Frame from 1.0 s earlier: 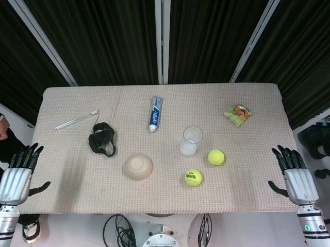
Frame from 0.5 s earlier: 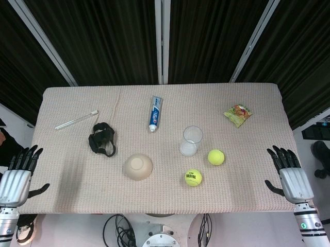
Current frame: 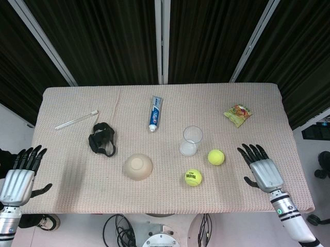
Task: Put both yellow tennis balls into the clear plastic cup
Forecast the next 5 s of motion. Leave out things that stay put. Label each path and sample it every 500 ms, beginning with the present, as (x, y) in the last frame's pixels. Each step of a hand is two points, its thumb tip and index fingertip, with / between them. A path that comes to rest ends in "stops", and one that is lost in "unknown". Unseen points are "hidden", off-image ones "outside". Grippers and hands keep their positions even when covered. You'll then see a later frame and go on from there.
yellow tennis ball: (216, 157) (216, 157) (217, 156) (216, 151) (207, 133) (195, 136) (190, 147) stops
yellow tennis ball with black lettering: (193, 178) (193, 178) (193, 178) (193, 178) (193, 178) (193, 178) (193, 178) (193, 178) (193, 178) (193, 179) (194, 170)
right robot hand: (244, 178)/(238, 148) (224, 170)/(215, 144) (218, 168)/(210, 145) (216, 159)/(210, 142) (207, 142)/(200, 124) (197, 142)/(189, 123) (196, 149)/(185, 124) (191, 177)/(174, 157) (196, 189)/(177, 170) (198, 188)/(183, 173) (196, 179)/(185, 165)

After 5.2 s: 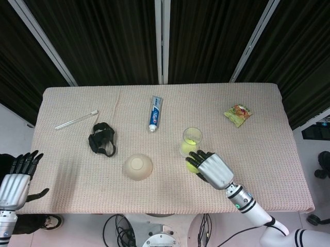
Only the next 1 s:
yellow tennis ball with black lettering: (194, 164) (195, 142) (191, 139)
right robot hand: (196, 173)/(186, 158) (196, 150)/(187, 134) (197, 145)/(186, 122)

